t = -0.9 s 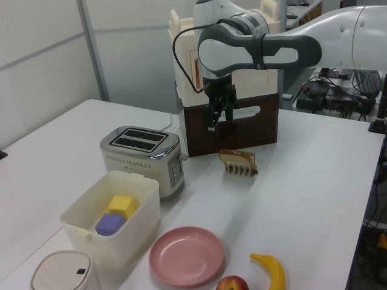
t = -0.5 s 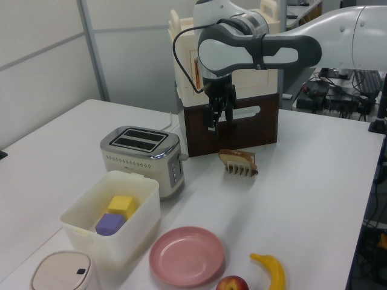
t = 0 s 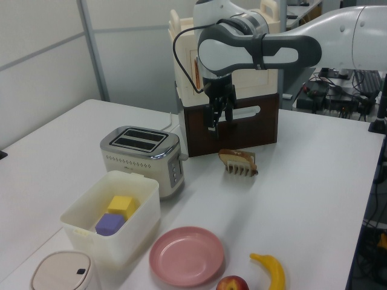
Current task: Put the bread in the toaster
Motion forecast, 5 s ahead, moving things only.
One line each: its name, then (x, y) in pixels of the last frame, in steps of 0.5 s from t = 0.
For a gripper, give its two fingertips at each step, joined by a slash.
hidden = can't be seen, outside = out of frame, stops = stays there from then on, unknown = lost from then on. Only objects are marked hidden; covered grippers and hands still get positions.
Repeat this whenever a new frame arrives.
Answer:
slice of bread: (238, 162) (238, 162) (238, 162) (238, 162) (238, 162) (238, 162) (238, 162) (238, 162) (238, 162) (237, 160) (235, 146)
gripper: (229, 121)/(215, 136) (229, 121)/(215, 136) (234, 118)/(220, 132) (246, 113)/(231, 126) (250, 121)/(236, 136) (248, 131)/(235, 147) (247, 137)/(234, 152) (246, 140)/(235, 155) (243, 150)/(236, 159) (240, 153)/(239, 155) (239, 140)/(238, 141)

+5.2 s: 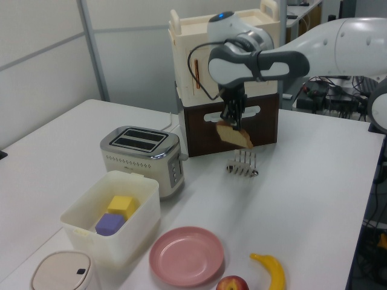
slice of bread: (234, 135) (220, 123) (191, 115) (163, 106) (150, 120) (149, 123) (148, 124) (145, 131) (140, 139) stops
gripper: (238, 128)/(237, 130) (224, 117)/(223, 118) (197, 109)/(196, 110) (167, 100)/(166, 100) (158, 118)/(156, 118) (157, 123)/(154, 123) (160, 122)/(155, 122) (164, 115)/(156, 115) (169, 109)/(157, 110) (189, 111)/(171, 118) (209, 112)/(192, 121)

